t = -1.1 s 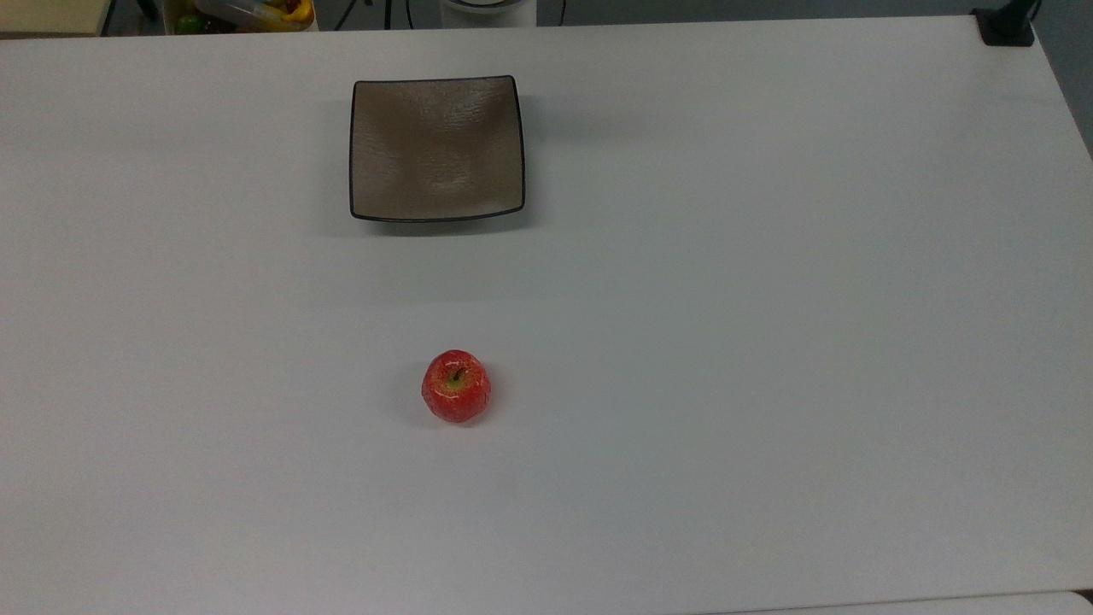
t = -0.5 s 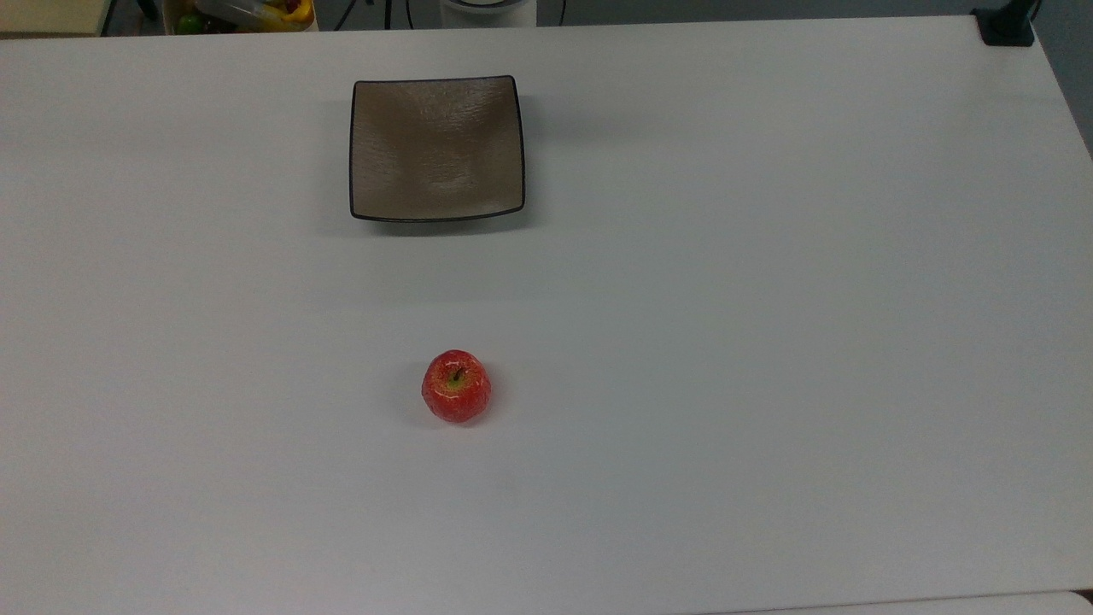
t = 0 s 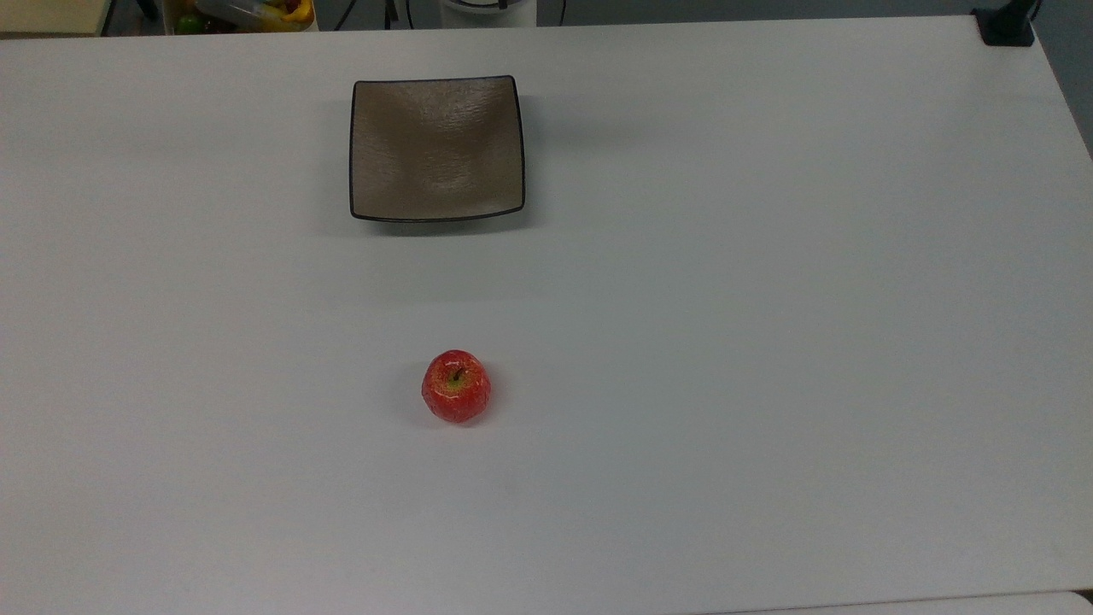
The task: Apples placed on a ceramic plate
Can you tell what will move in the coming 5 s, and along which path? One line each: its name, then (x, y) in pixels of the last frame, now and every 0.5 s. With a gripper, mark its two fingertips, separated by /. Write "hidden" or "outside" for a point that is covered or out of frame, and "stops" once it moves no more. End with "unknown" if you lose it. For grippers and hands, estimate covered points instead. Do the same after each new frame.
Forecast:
red apple: (456, 386) (456, 386) (456, 386) (456, 386) (456, 386) (456, 388) (453, 380) (446, 296) (455, 129) (452, 55) (441, 105)
black two-finger gripper: (396, 20)/(504, 9) (376, 123)/(489, 113) (383, 286)/(489, 276) (410, 367)/(506, 357) (418, 399)/(506, 389) (424, 407)/(492, 398) (420, 398)/(490, 390) (405, 312)/(489, 307) (414, 146)/(498, 139) (414, 70)/(488, 62) (409, 120)/(472, 109)

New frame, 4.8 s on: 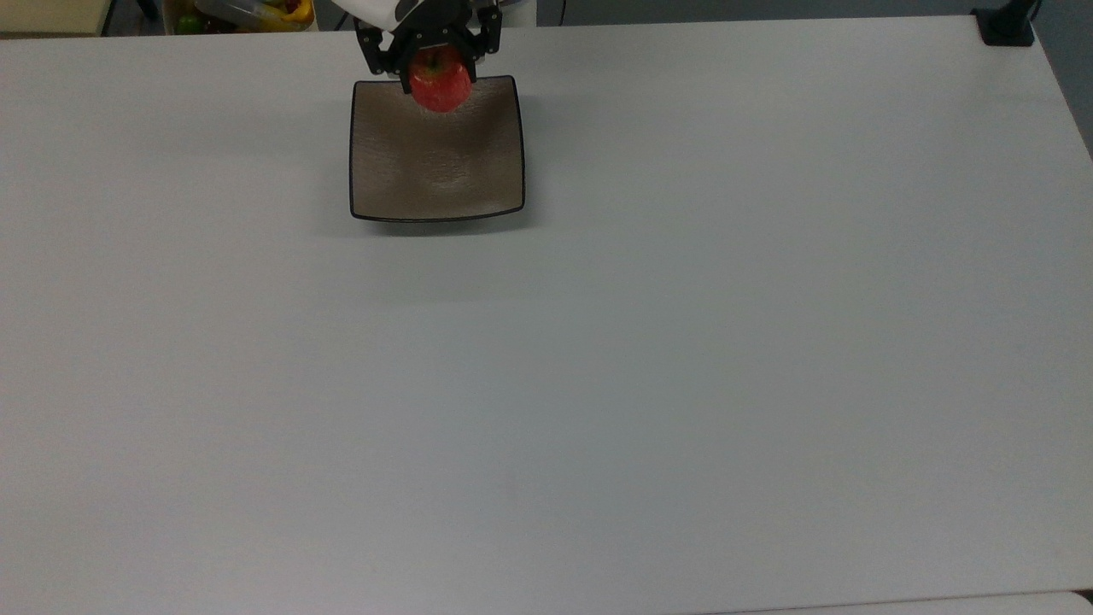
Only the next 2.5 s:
red apple: (441, 77) (441, 137) (444, 153) stops
black two-finger gripper: (406, 92)/(473, 82) (411, 152)/(471, 140) (413, 164)/(475, 152) (400, 139)/(477, 126) outside outside

